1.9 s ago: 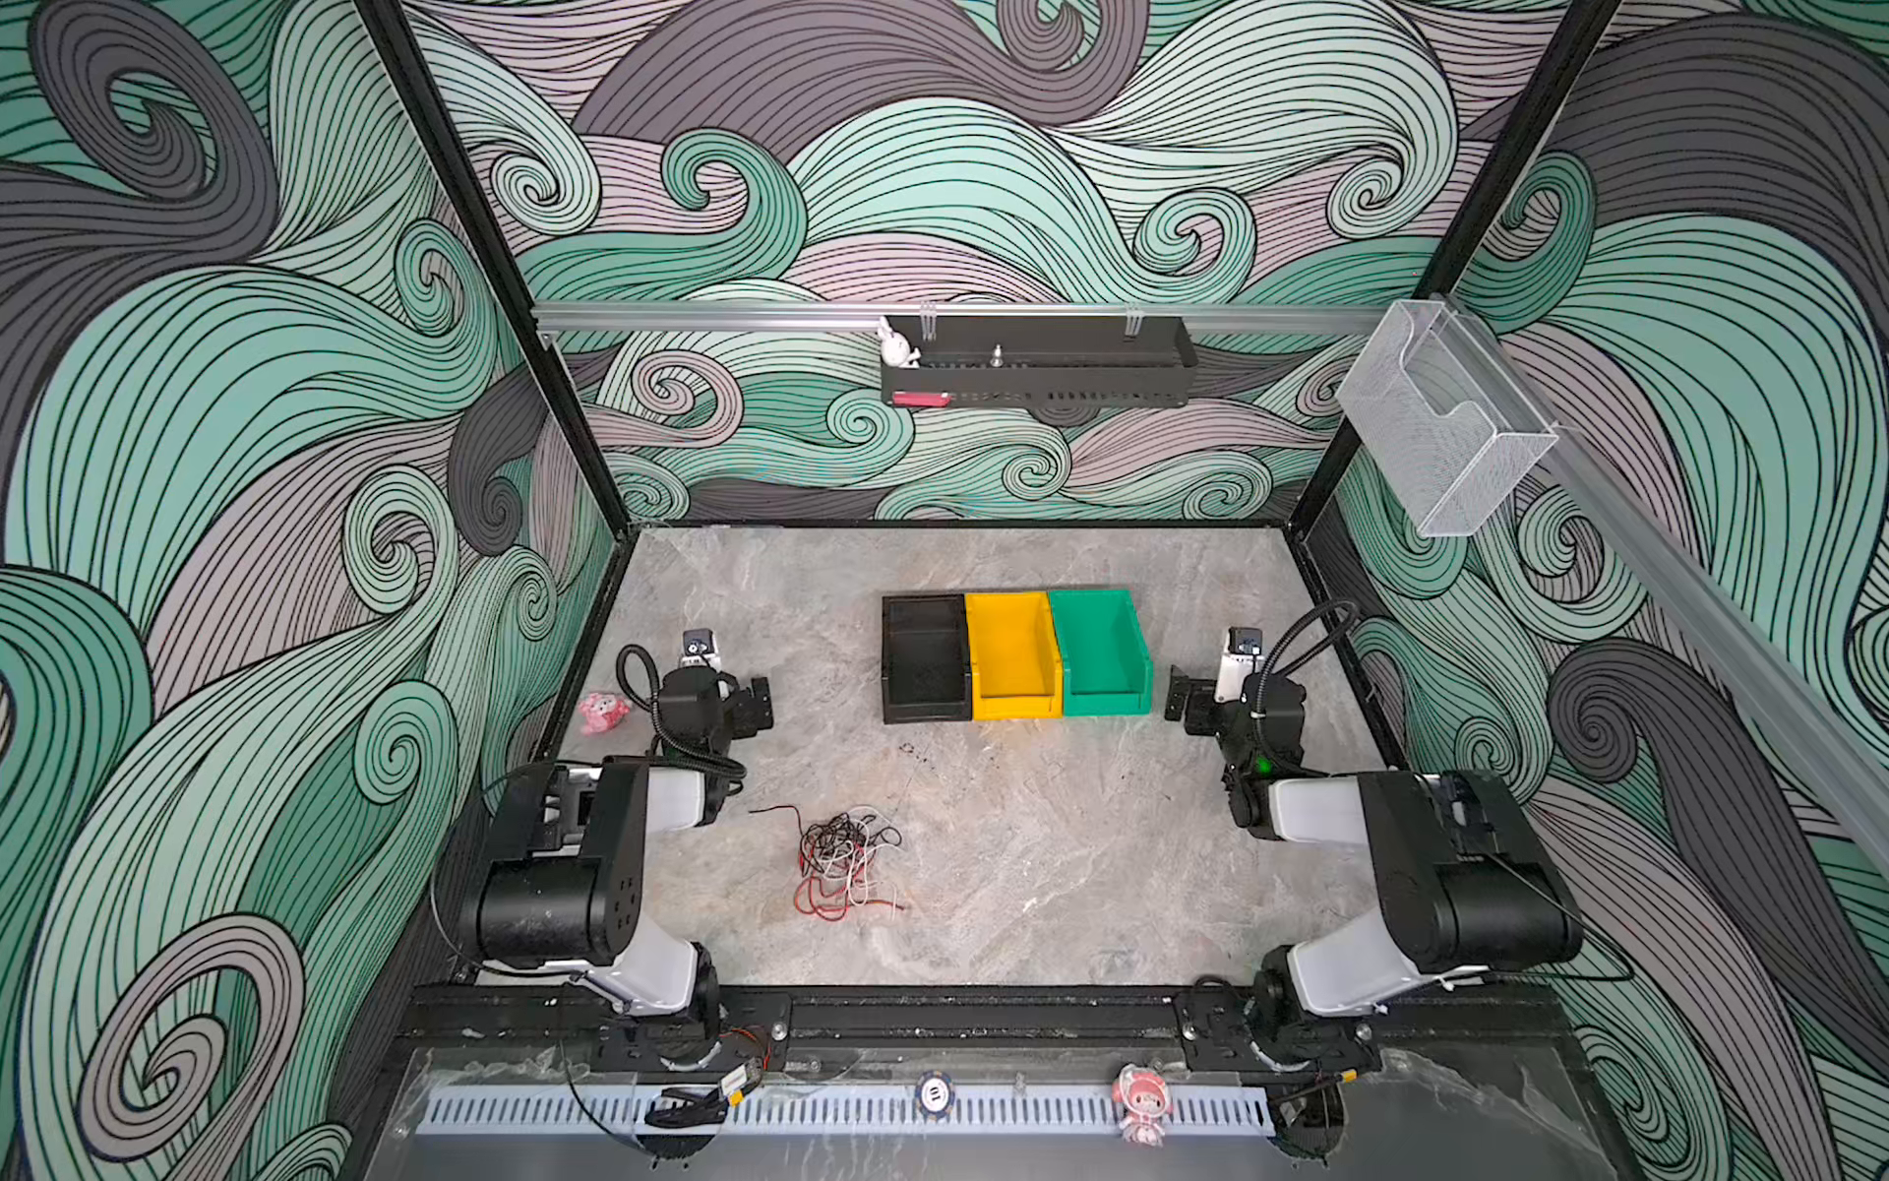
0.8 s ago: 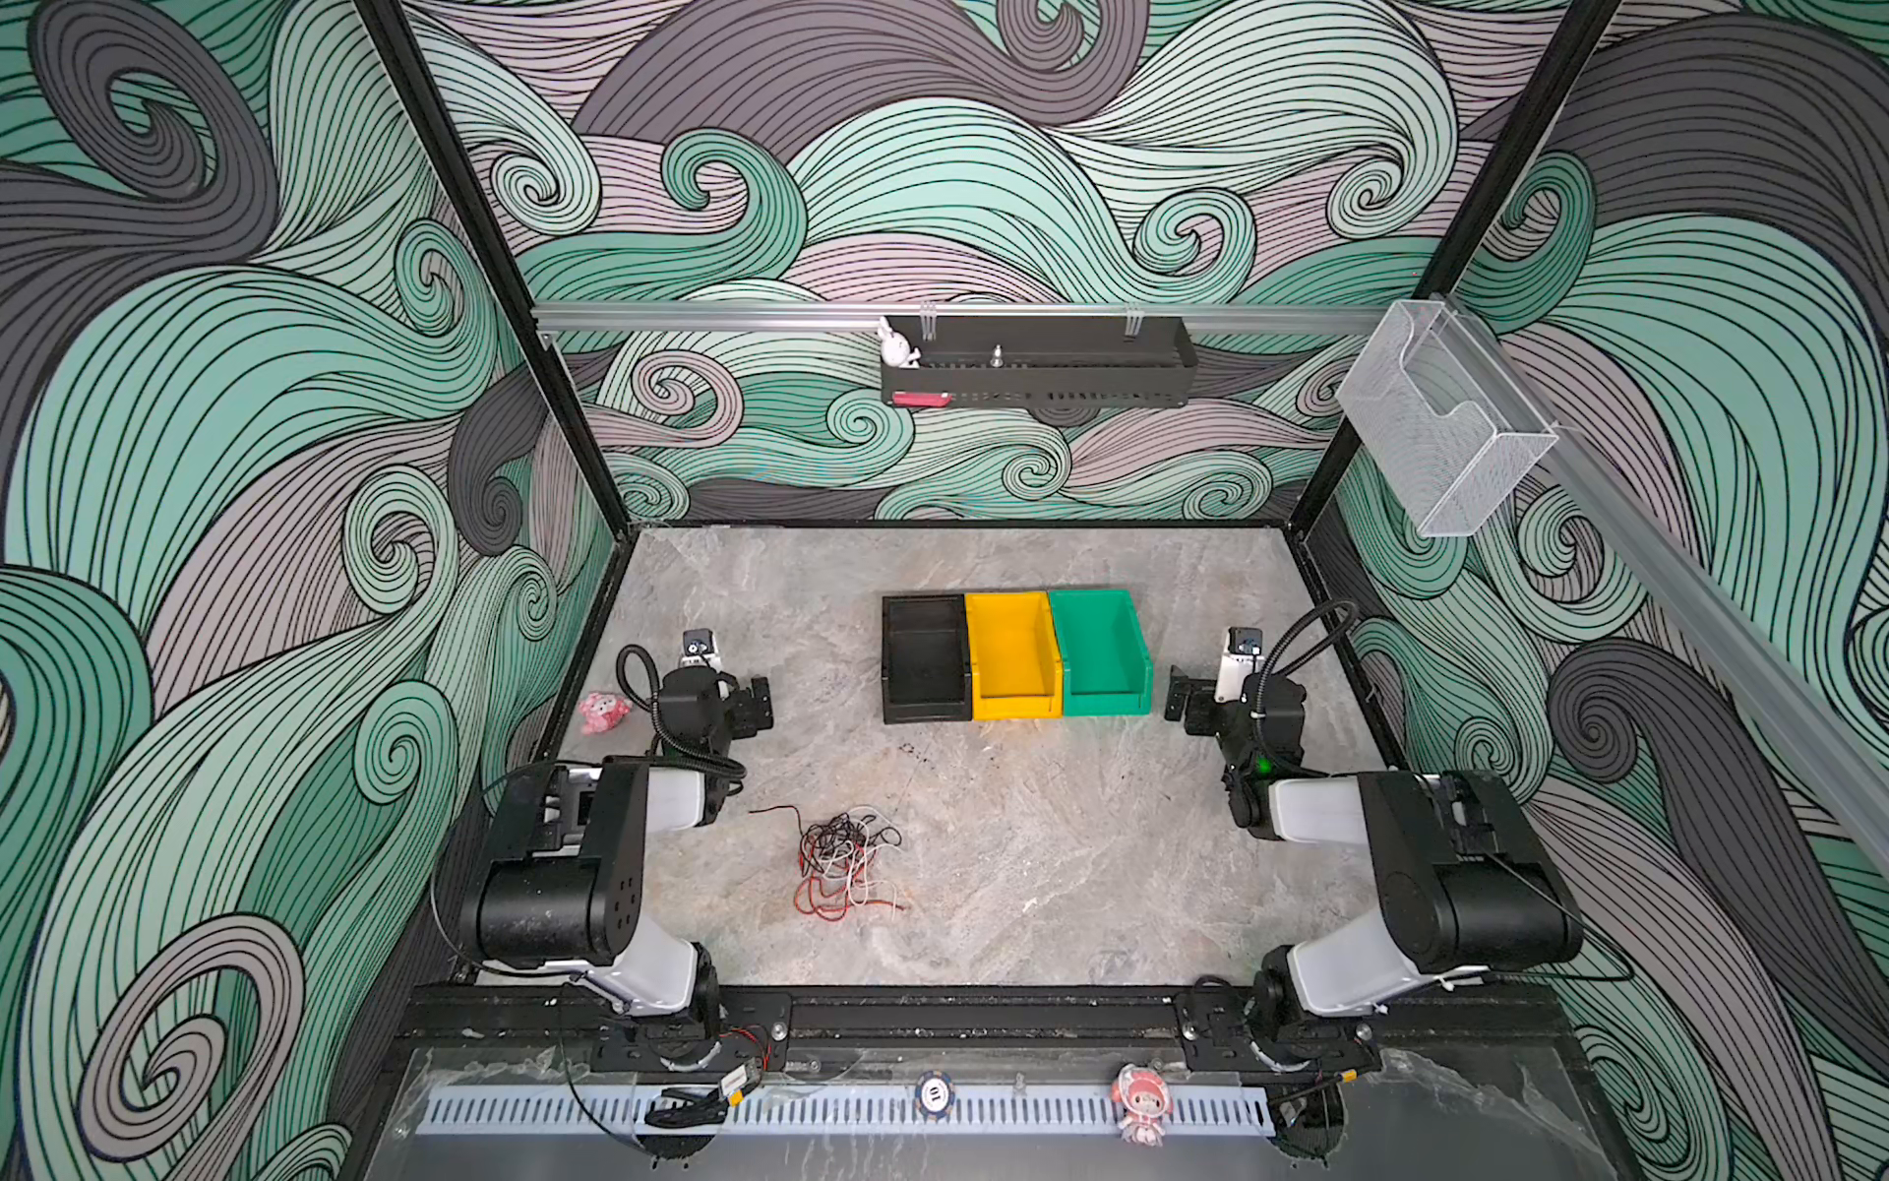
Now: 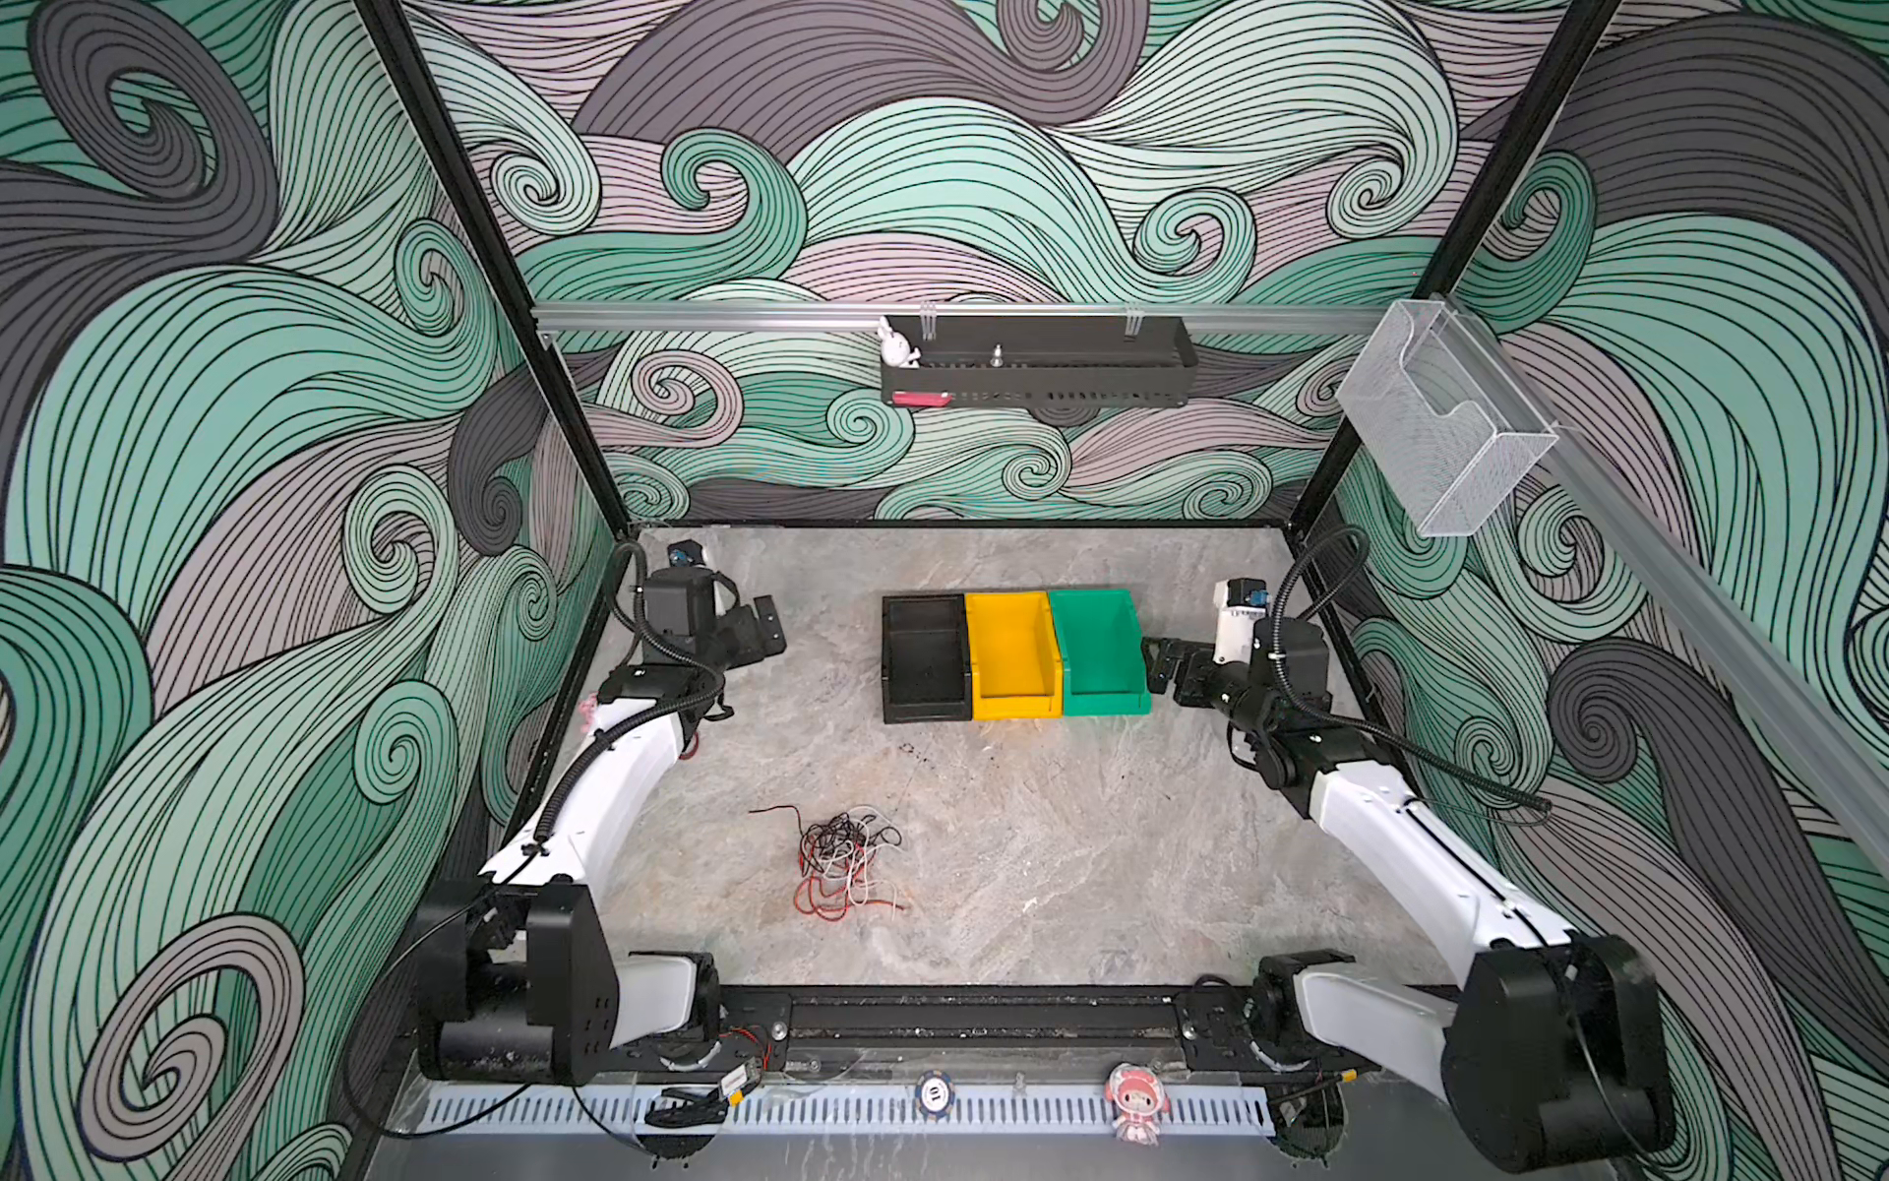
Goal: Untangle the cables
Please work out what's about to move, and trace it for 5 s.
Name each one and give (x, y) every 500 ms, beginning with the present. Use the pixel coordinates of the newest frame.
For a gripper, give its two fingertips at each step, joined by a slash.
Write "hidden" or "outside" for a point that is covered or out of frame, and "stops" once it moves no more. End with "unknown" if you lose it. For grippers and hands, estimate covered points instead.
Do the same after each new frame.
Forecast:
white cable: (844, 853) (844, 853) (849, 856) (875, 845) (900, 836) stops
red cable: (832, 874) (832, 874) (834, 873) (864, 863) (891, 854) stops
black cable: (841, 844) (841, 844) (843, 843) (869, 827) (894, 812) stops
robot's left gripper: (703, 629)/(772, 611) (777, 765)/(842, 751) (788, 853)/(845, 840) (860, 849)/(865, 848) (902, 823)/(903, 823) (892, 835)/(894, 834) (872, 841)/(900, 834) (866, 846)/(910, 835) (875, 853)/(917, 842) (887, 857)/(898, 854) (883, 858)/(885, 857)
robot's right gripper: (1146, 642)/(1211, 648) (1083, 686)/(1136, 689) (1051, 721)/(1105, 718) (1004, 758)/(1056, 747) (941, 799)/(984, 782) (910, 820)/(933, 812) (906, 823)/(912, 822) (945, 801)/(952, 798) (954, 810)/(975, 800) (944, 887)/(963, 875) (919, 911)/(938, 895)

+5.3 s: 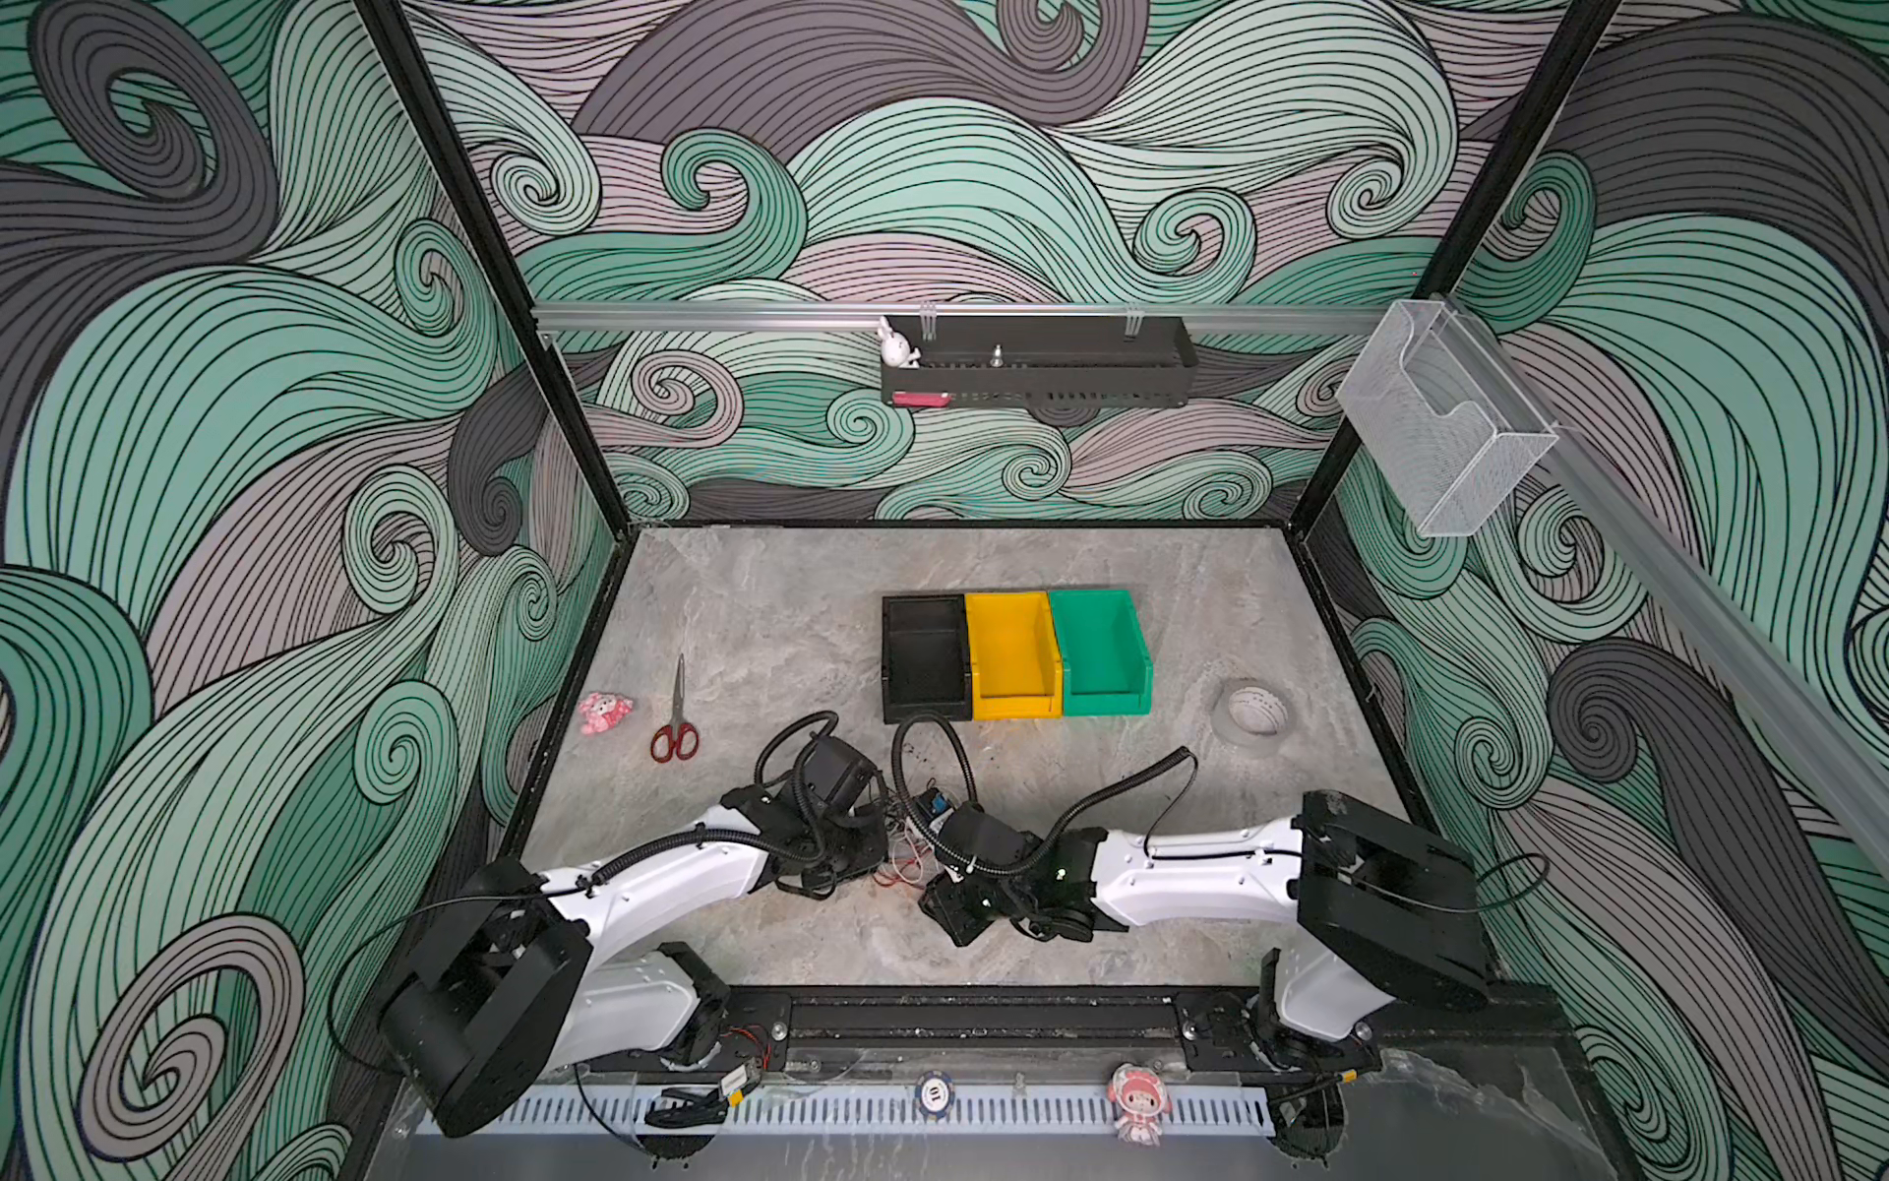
white cable: (906, 841) (908, 840) (911, 838) (923, 833) (943, 825) (953, 832) (972, 826) (1001, 817) stops
red cable: (903, 859) (908, 858) (913, 854) (921, 845) (937, 836) (947, 841) (950, 837) (953, 834) (941, 836) (918, 836) (920, 836)
black cable: (894, 821) (894, 821) (895, 820) (903, 817) (914, 813) (923, 818) (912, 831) (892, 836) (868, 836) stops
robot's left gripper: (880, 859)/(881, 858) (878, 860)/(880, 859) (878, 860)/(880, 859) (867, 859)/(881, 854) (863, 835)/(907, 821) (906, 828)/(944, 816) (911, 833)/(917, 831) (895, 828)/(900, 827) (867, 827)/(871, 825) (840, 837)/(858, 830) (848, 803)/(878, 794)
robot's right gripper: (922, 906)/(939, 892) (934, 886)/(950, 874) (940, 871)/(943, 868) (988, 836)/(989, 836) (1001, 828)/(1002, 827) (992, 837)/(992, 837) (1045, 796)/(1046, 796) (1124, 792)/(1125, 791) (1149, 794)/(1150, 794) (1137, 793)/(1137, 793) (1107, 788)/(1108, 788)

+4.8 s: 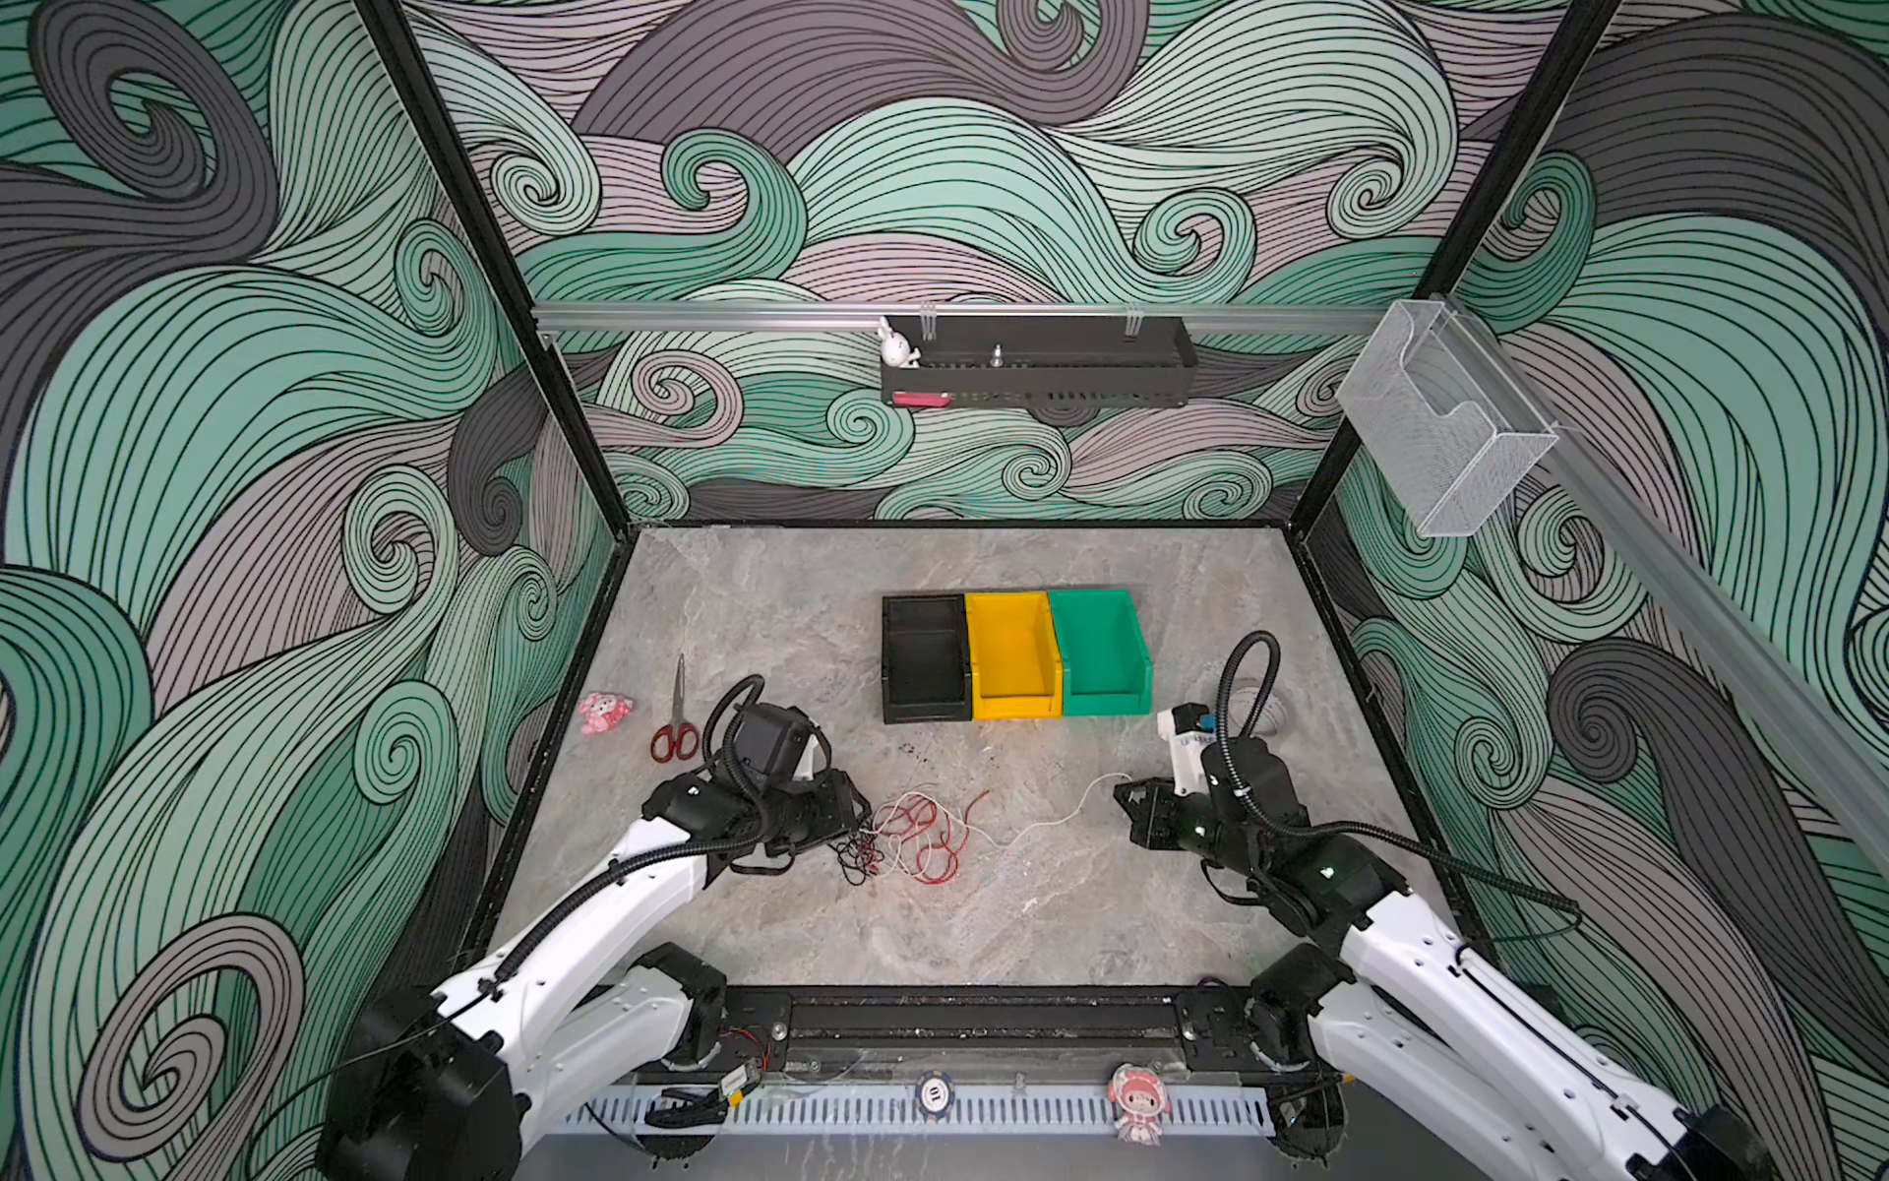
white cable: (989, 815) (992, 803) (999, 789) (1006, 782) (1019, 780) (1016, 786) (1010, 793) (1006, 796) (1006, 790) (1009, 778) (975, 777)
robot's left gripper: (838, 824)/(869, 811) (872, 814)/(903, 810) (882, 813)/(913, 813) (894, 823)/(921, 824) (894, 830)/(904, 831) (878, 824)/(897, 824) (926, 797)/(953, 805) (1009, 793)/(1033, 819) (1032, 800)/(1047, 818) (1028, 780)/(1029, 780) (1000, 744)/(1001, 745)
robot's right gripper: (1117, 791)/(1117, 791) (1100, 769)/(1100, 769) (1108, 742)/(1108, 742) (1103, 738)/(1103, 738) (1135, 732)/(1135, 732) (1141, 743)/(1142, 743) (1110, 766)/(1110, 766) (1097, 753)/(1097, 753) (1091, 752)/(1092, 752) (1097, 764)/(1106, 763) (1079, 810)/(1095, 811)

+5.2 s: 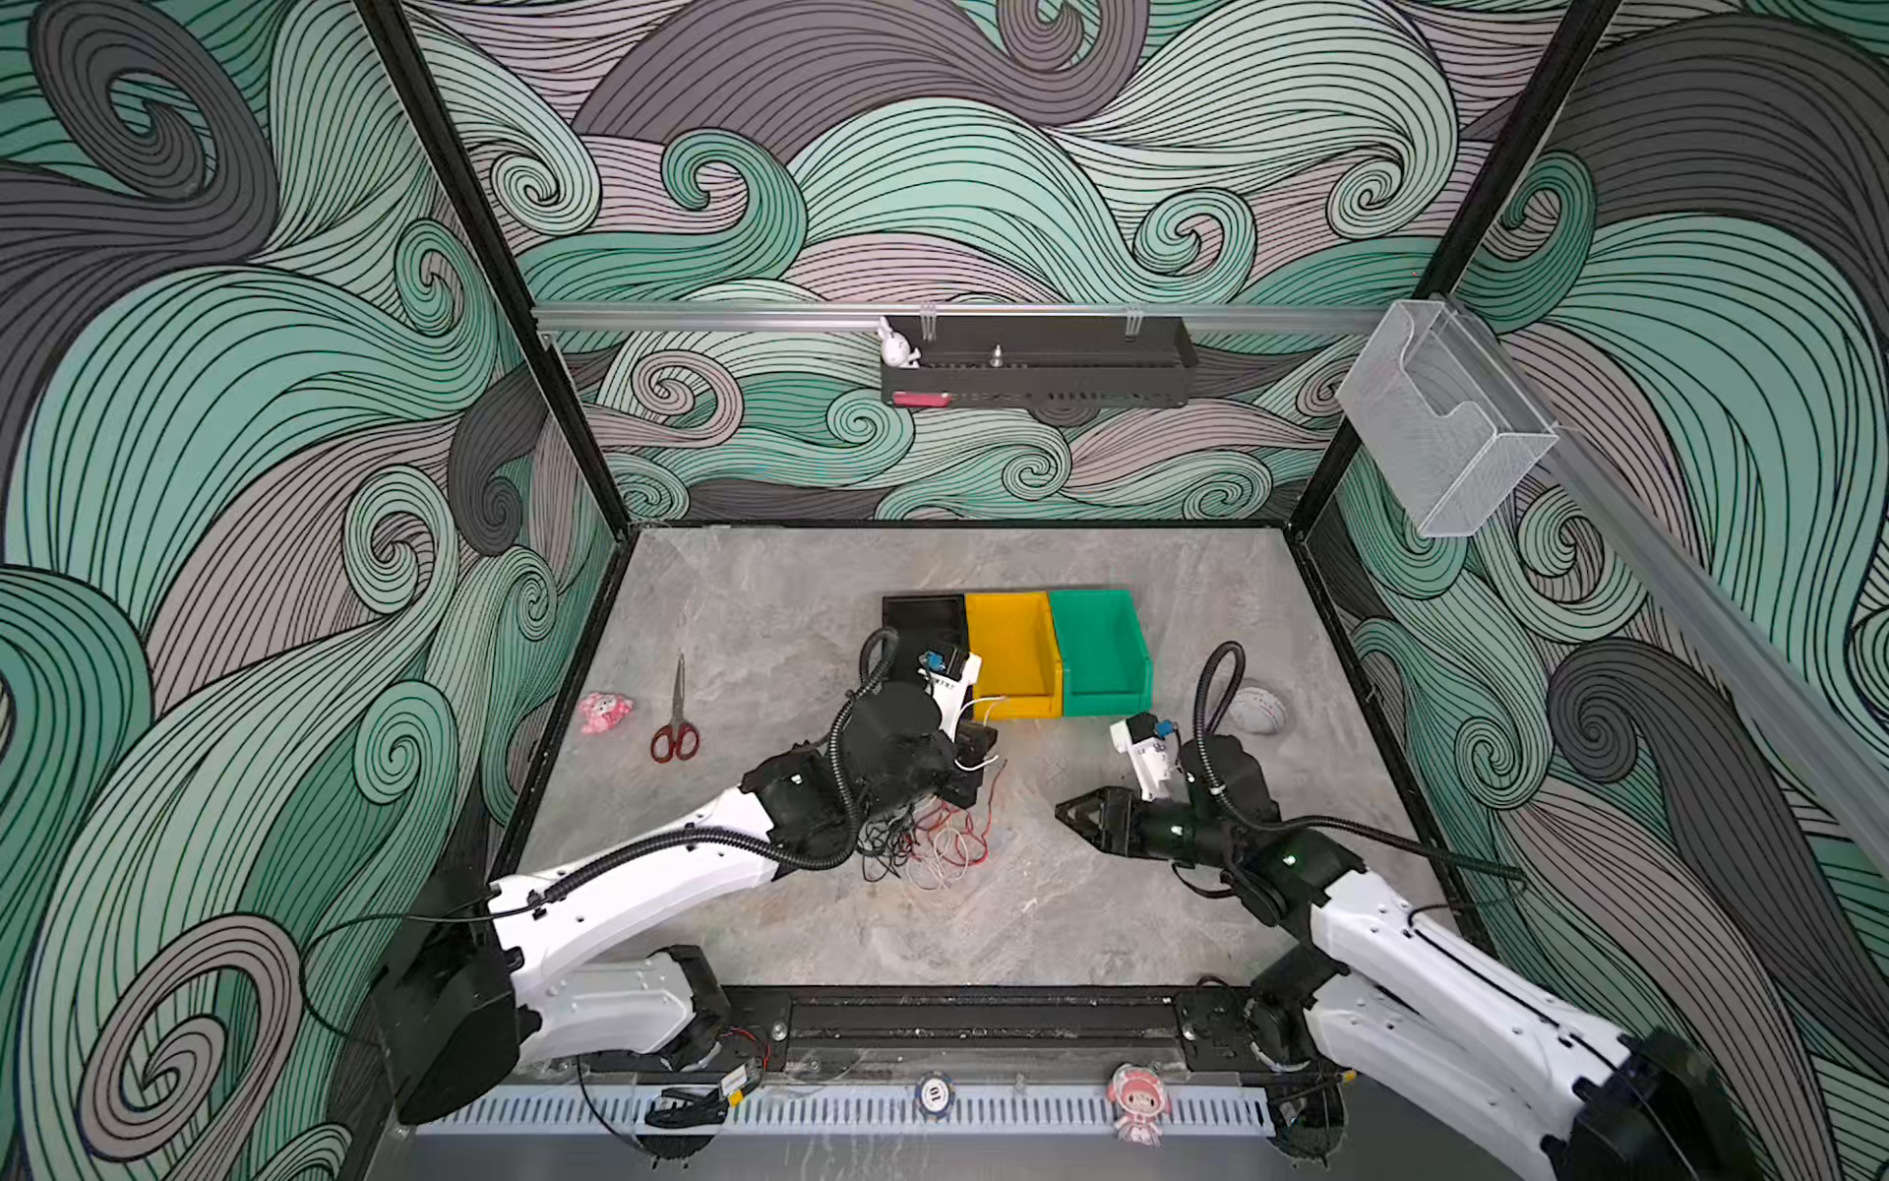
white cable: (962, 777) (941, 749) (918, 735) (894, 726) stops
red cable: (950, 827) (947, 812) (930, 800) (921, 794) (918, 794) (915, 794) (917, 794) (912, 791) (913, 791) (923, 788) (946, 793)
black cable: (891, 841) (899, 829) (903, 818) (900, 812) (900, 812) (900, 812) (900, 812) (897, 812) (898, 812) (903, 809) (924, 805)
robot's left gripper: (993, 736)/(994, 736) (975, 714)/(976, 714) (947, 699)/(948, 699) (923, 688)/(924, 689) (917, 691)/(918, 691) (921, 699)/(922, 699) (914, 702)/(915, 702) stops
robot's right gripper: (1057, 812)/(1075, 815) (974, 817)/(998, 814) (937, 808)/(952, 805) (952, 813)/(954, 813) (969, 814)/(992, 798) (948, 811)/(968, 800) (968, 798)/(972, 796) (945, 814)/(963, 799) (924, 814)/(944, 797) (907, 806)/(921, 798) (948, 799)/(949, 799)

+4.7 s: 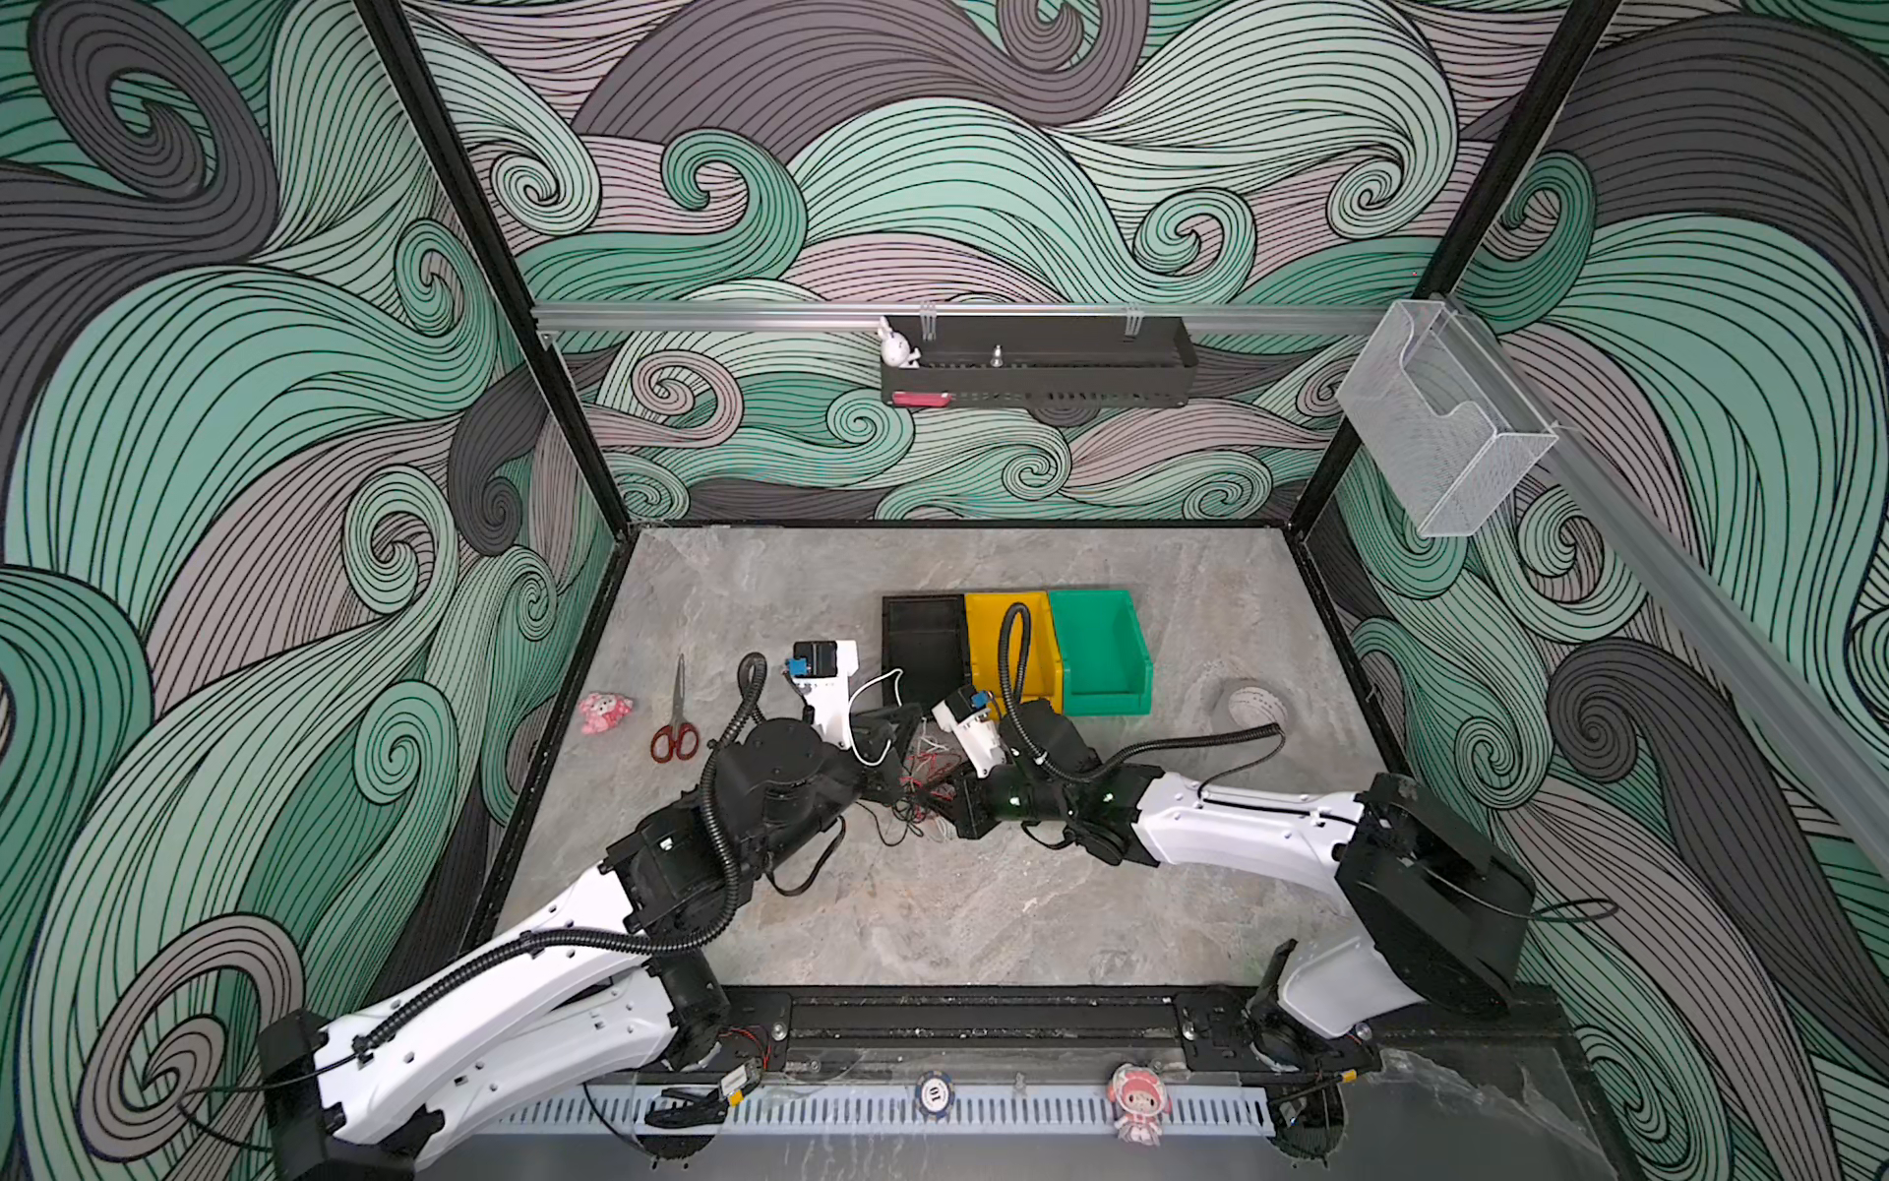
white cable: (891, 735) (889, 735) (874, 720) (866, 715) (873, 715) (883, 715) (885, 717) (895, 727) (906, 731) (918, 723) (921, 701)
red cable: (927, 788) (963, 797) (998, 800) (1006, 807) (1005, 814) (1009, 821) stops
black cable: (906, 806) (939, 803) (968, 806) (977, 807) stops
robot's left gripper: (917, 709)/(918, 710) (896, 701)/(897, 701) (866, 684)/(867, 684) (847, 660)/(848, 660) (865, 659)/(866, 659) (884, 662)/(885, 662) (882, 662)/(883, 662) (891, 686)/(892, 686) (918, 707)/(918, 707) (952, 725)/(953, 725) (935, 704)/(936, 704)
robot's right gripper: (917, 795)/(920, 793) (971, 807)/(971, 807) (1002, 818)/(1003, 818) (1015, 829)/(1016, 829) (1024, 810)/(1042, 800) (961, 789)/(984, 770) (931, 782)/(936, 777) (954, 737)/(954, 737) (969, 720)/(969, 720) stops

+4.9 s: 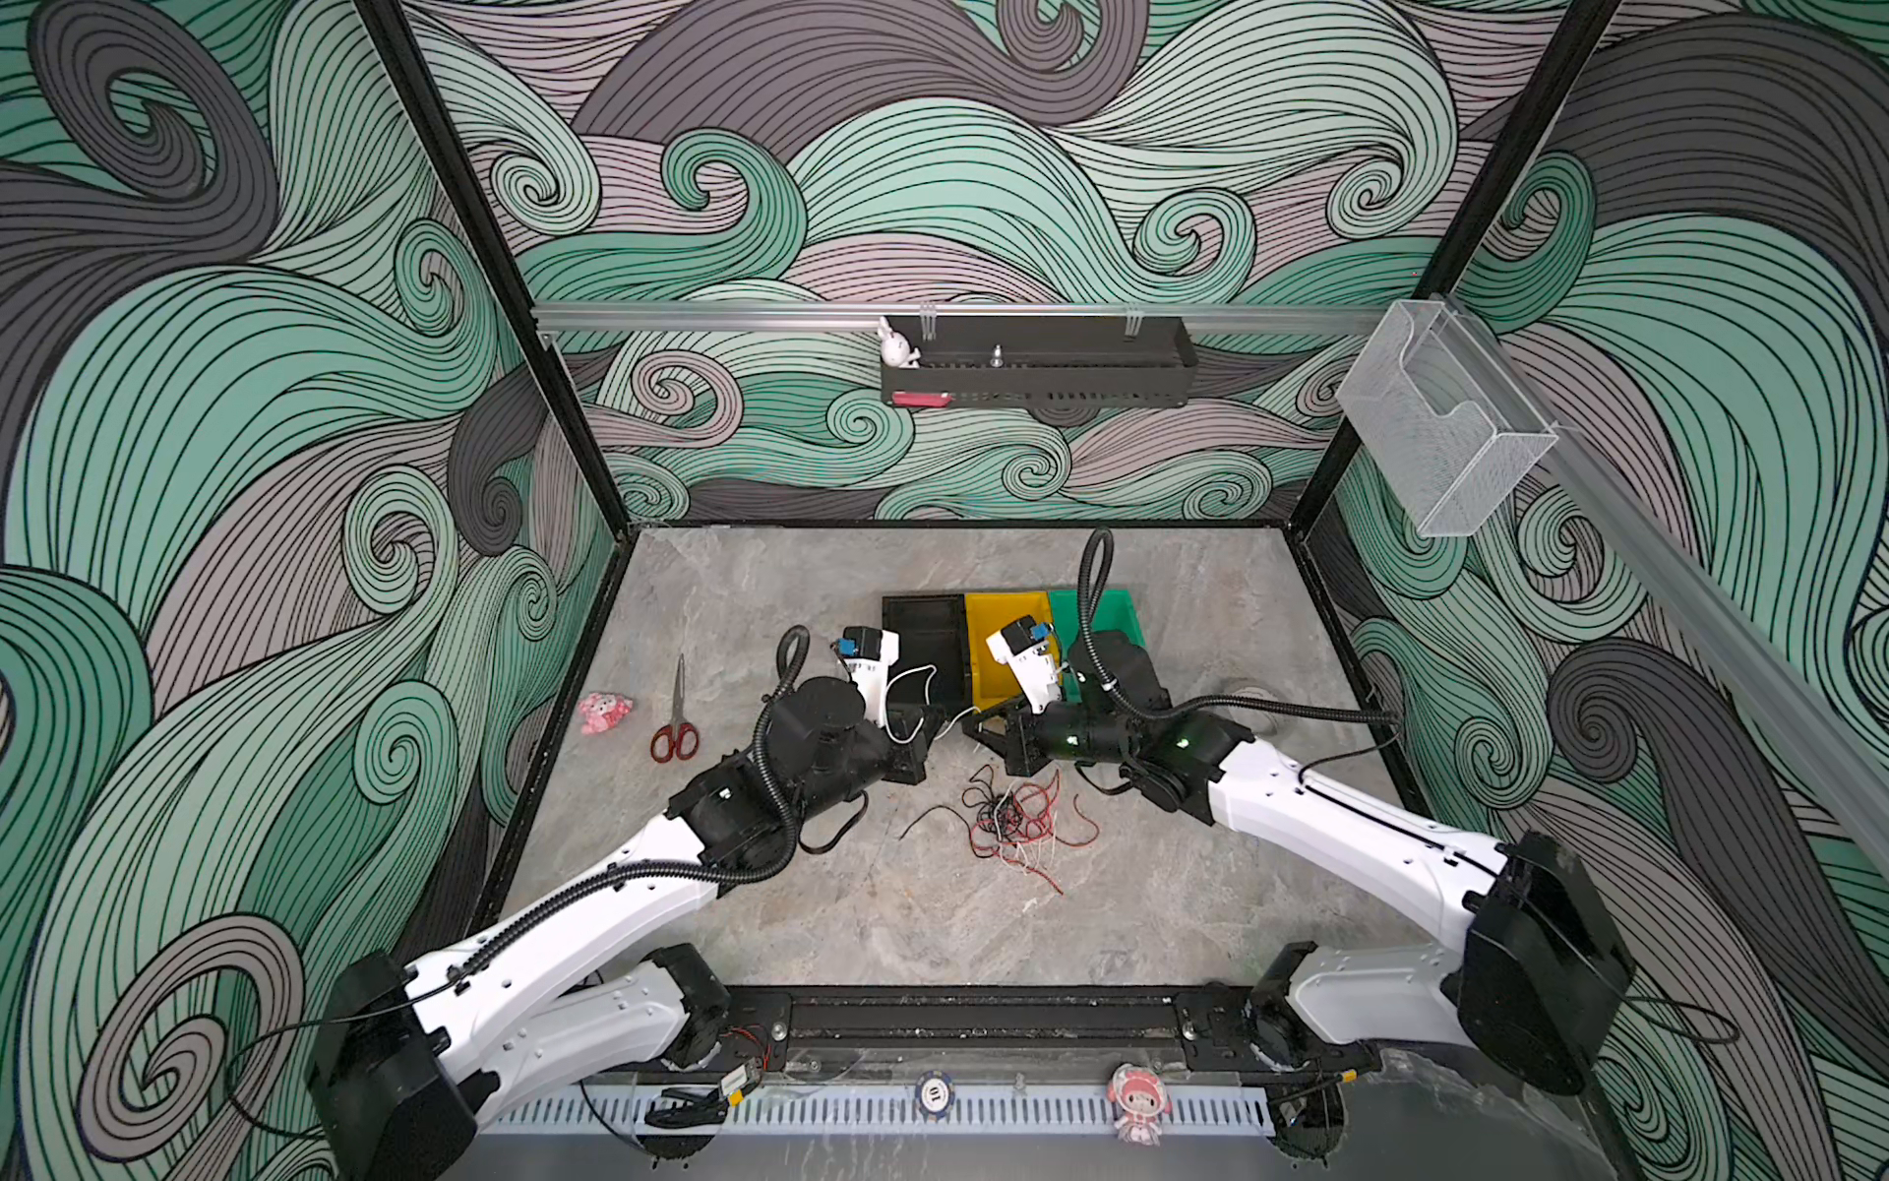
white cable: (921, 712) (921, 658) (897, 608) (906, 603) (914, 614) (926, 636) stops
robot's left gripper: (942, 713)/(942, 713) (920, 628)/(921, 628) (908, 570)/(909, 570) (932, 551)/(933, 551) (930, 567)/(930, 567) (940, 621)/(941, 621) (939, 667)/(940, 667) (921, 667)/(948, 665) (896, 665)/(925, 669) (899, 655)/(930, 658) (950, 755)/(979, 758)
robot's right gripper: (965, 726)/(966, 725) (968, 708)/(982, 703) (1005, 711)/(1022, 703) (1022, 731)/(1040, 725) (1029, 736)/(1046, 731) (1027, 744)/(1045, 740) (1027, 744)/(1044, 741) (1027, 746)/(1044, 742) (1023, 740)/(1040, 738) (1025, 746)/(1044, 745) (1033, 778)/(1057, 779)

